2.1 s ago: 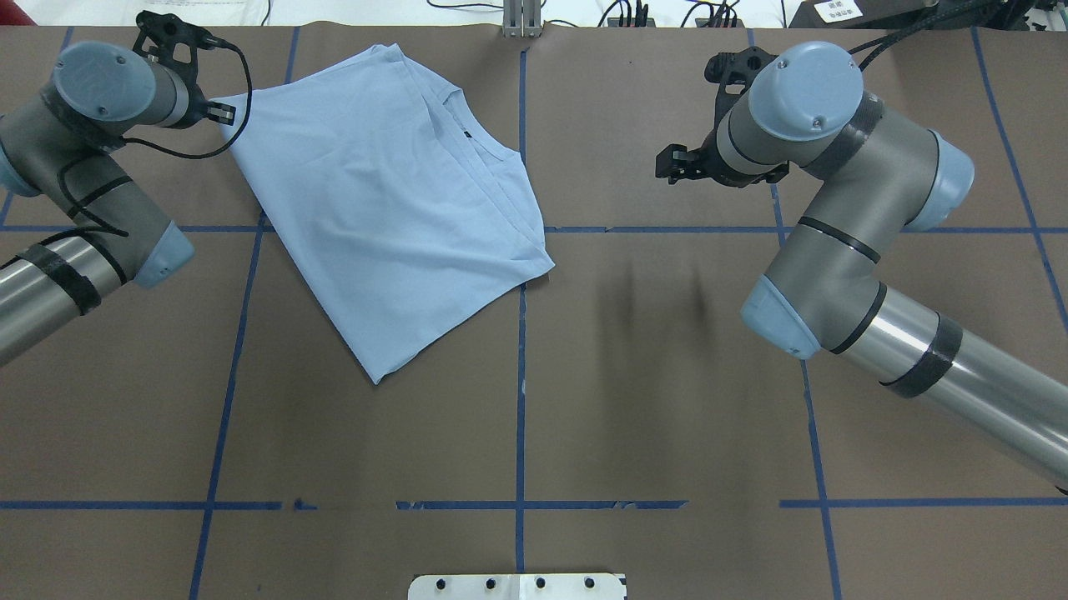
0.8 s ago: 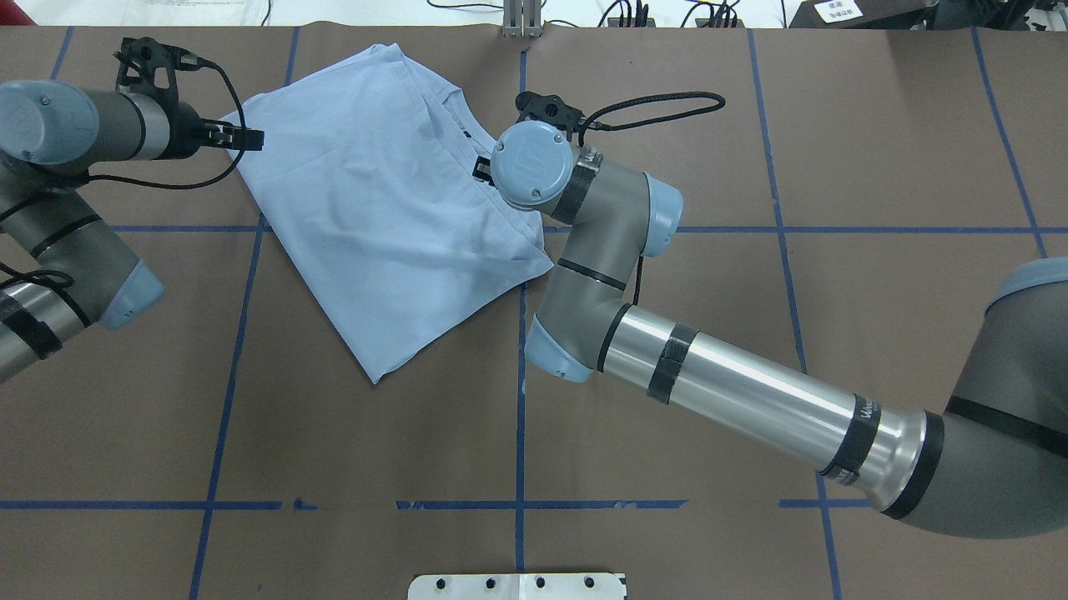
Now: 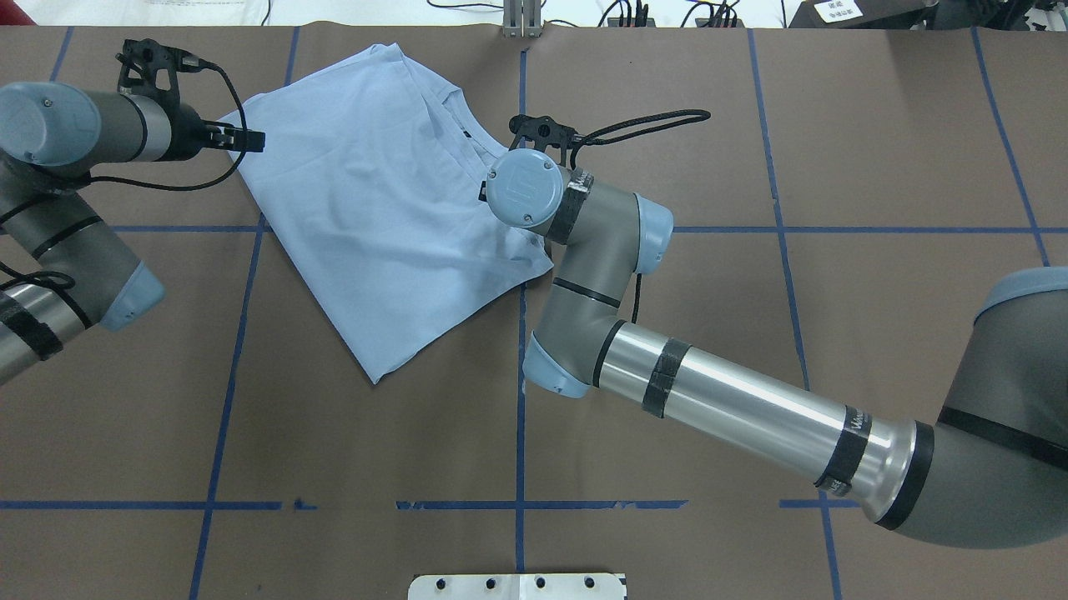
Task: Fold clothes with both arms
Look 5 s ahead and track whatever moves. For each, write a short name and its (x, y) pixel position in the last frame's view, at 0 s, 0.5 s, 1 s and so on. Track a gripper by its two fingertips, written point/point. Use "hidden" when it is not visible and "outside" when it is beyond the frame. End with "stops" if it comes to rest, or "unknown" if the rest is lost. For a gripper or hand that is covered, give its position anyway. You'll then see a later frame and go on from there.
light blue shirt: (389, 205) (389, 205) (389, 205) (389, 205) (424, 218) (486, 265) (524, 302) (546, 326) stops
robot's right gripper: (515, 203)/(540, 210) (519, 206)/(543, 211) (525, 207)/(539, 210) (524, 199)/(524, 199) (567, 214)/(567, 214) (625, 300)/(625, 300) (658, 390)/(658, 390) (678, 427)/(678, 427) (646, 431)/(686, 432) (635, 456)/(682, 456) (636, 467)/(668, 467)

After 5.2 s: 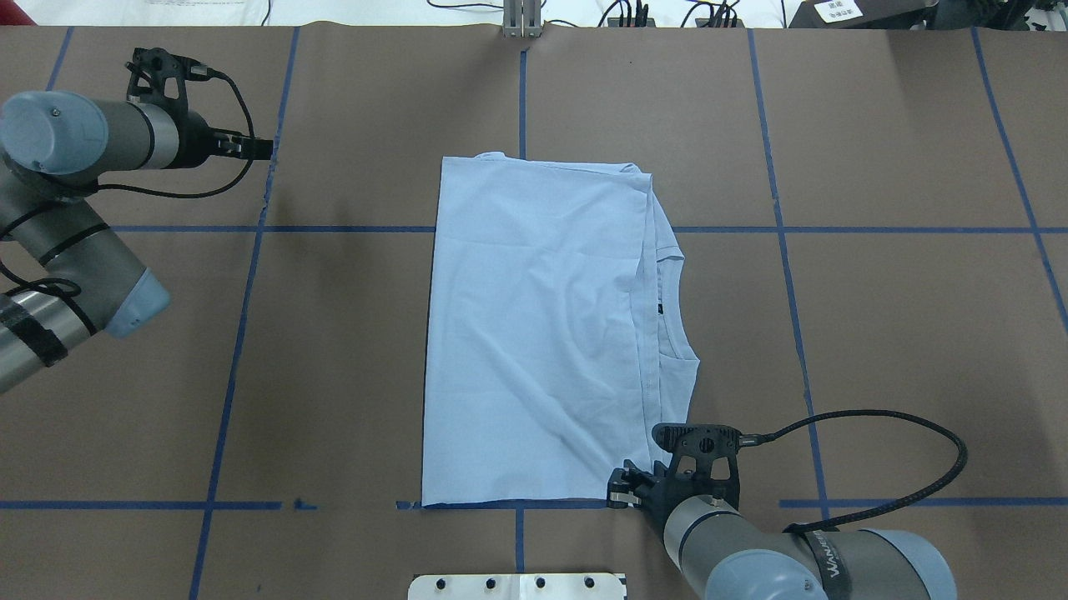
robot's left gripper: (216, 135)/(270, 147) (216, 135)/(270, 147) (219, 140)/(273, 152) (222, 143)/(276, 155) (223, 145)/(277, 157) (225, 145)/(278, 157) (251, 151)/(304, 156) (322, 244)/(378, 235) (396, 389)/(453, 367) (431, 473)/(471, 451) (431, 499)/(472, 477)
robot's right gripper: (627, 466)/(655, 467) (637, 460)/(647, 460) (647, 455)/(647, 455) (663, 441)/(664, 441) (692, 454)/(692, 454) (675, 459)/(692, 461) (630, 425)/(691, 433) (659, 369)/(715, 386) (687, 332)/(742, 354) stops

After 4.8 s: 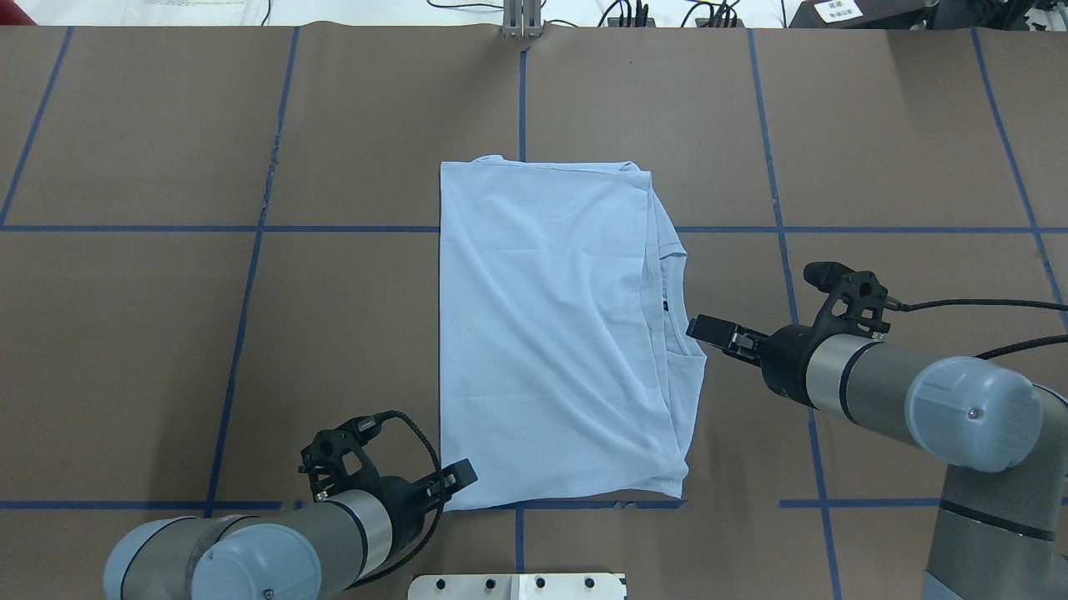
robot's left gripper: (431, 492)/(471, 470) (431, 502)/(472, 481) (432, 504)/(471, 484) (436, 502)/(469, 485) (437, 502)/(469, 485) (439, 506)/(471, 490) (446, 506)/(472, 493) (461, 500)/(464, 498) stops
robot's right gripper: (691, 327)/(744, 350) (691, 327)/(745, 350) (691, 327)/(745, 350) (692, 327)/(746, 350) (694, 328)/(747, 350) (695, 328)/(749, 351) (696, 328)/(749, 351) (695, 329)/(749, 352) (689, 331)/(744, 357) (635, 377)/(691, 407) (641, 412)/(693, 442)

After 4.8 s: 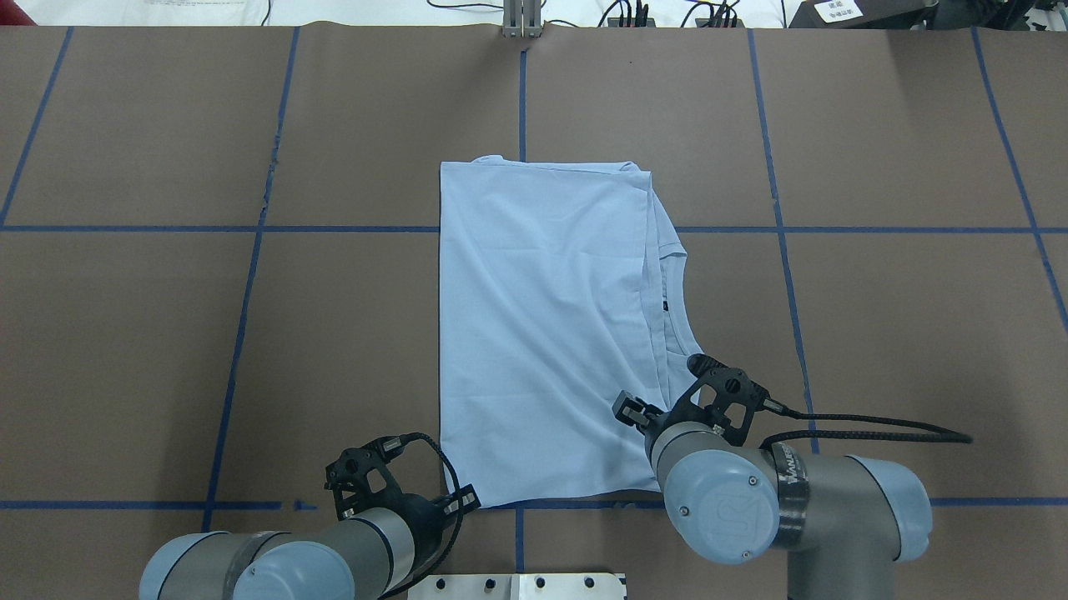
light blue shirt: (562, 332) (562, 332) (562, 332) (562, 332) (562, 332) (562, 332) (562, 332) (562, 332) (561, 350) (556, 384) (550, 352)
robot's left gripper: (463, 499)/(465, 498) (464, 499)/(465, 498) (463, 499)/(465, 498) (463, 499)/(464, 499) (463, 500)/(465, 499) (463, 500)/(465, 499) (464, 500)/(465, 499) (469, 498)/(470, 497) (468, 506)/(470, 505) (448, 491)/(450, 490) (440, 398)/(442, 398)
robot's right gripper: (636, 405)/(688, 435) (645, 412)/(694, 441) (650, 417)/(696, 446) (652, 423)/(697, 451) (658, 431)/(699, 457) (660, 434)/(695, 457) (672, 444)/(673, 445) (667, 441)/(668, 442) (672, 432)/(674, 433) (691, 436)/(693, 437) (666, 378)/(668, 379)

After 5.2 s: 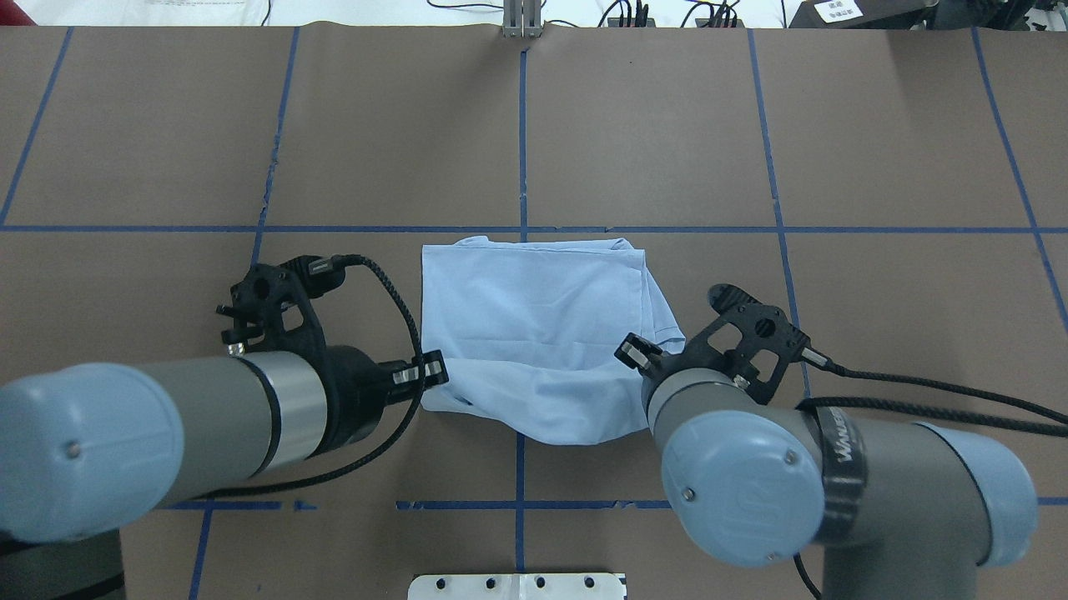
light blue shirt: (547, 338) (547, 329) (547, 325) (549, 323) (551, 320) stops
robot's left gripper: (435, 355)/(437, 354) (438, 294)/(440, 293) (446, 261)/(447, 260) (443, 252)/(444, 252) (442, 250)/(443, 249) (424, 246)/(453, 242) (396, 240)/(457, 236) stops
robot's right gripper: (658, 346)/(660, 347) (629, 284)/(631, 286) (621, 259)/(622, 260) (631, 250)/(632, 251) (626, 243)/(630, 245) (601, 223)/(642, 240) (563, 267)/(624, 282) (549, 302)/(611, 304) (552, 299)/(612, 298) (561, 262)/(619, 260) (577, 192)/(635, 191)

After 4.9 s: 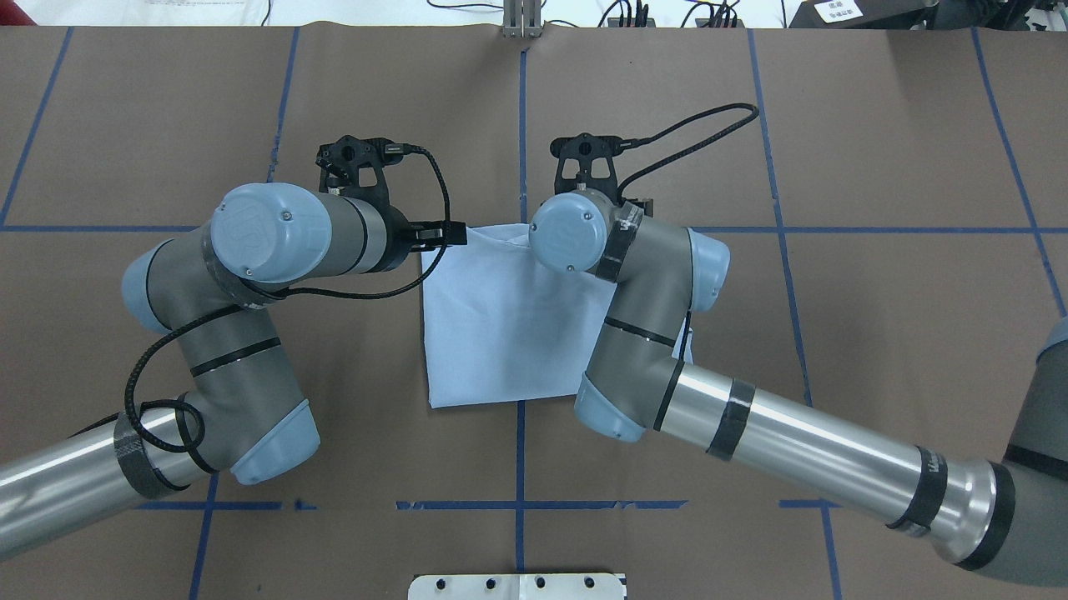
light blue shirt: (549, 312) (549, 312) (549, 311) (548, 309) (547, 307) (546, 305) (546, 305) (546, 305) (554, 299) (577, 280) (586, 273)
robot's left gripper: (394, 241)/(456, 237) (397, 250)/(458, 244) (411, 260)/(469, 251) (435, 272)/(492, 265) (411, 234)/(467, 228) (394, 209)/(451, 204) (386, 186)/(445, 184) (385, 186)/(444, 184) (385, 187)/(444, 185) (382, 187)/(442, 185) (324, 202)/(388, 204)
robot's right gripper: (573, 204)/(630, 203) (583, 136)/(643, 139) (581, 138)/(642, 141) (588, 143)/(649, 145) (588, 144)/(650, 146) (585, 152)/(646, 155) (580, 206)/(640, 209) (591, 253)/(649, 250) (627, 238)/(684, 228) (666, 193)/(724, 182) (726, 148)/(791, 141)

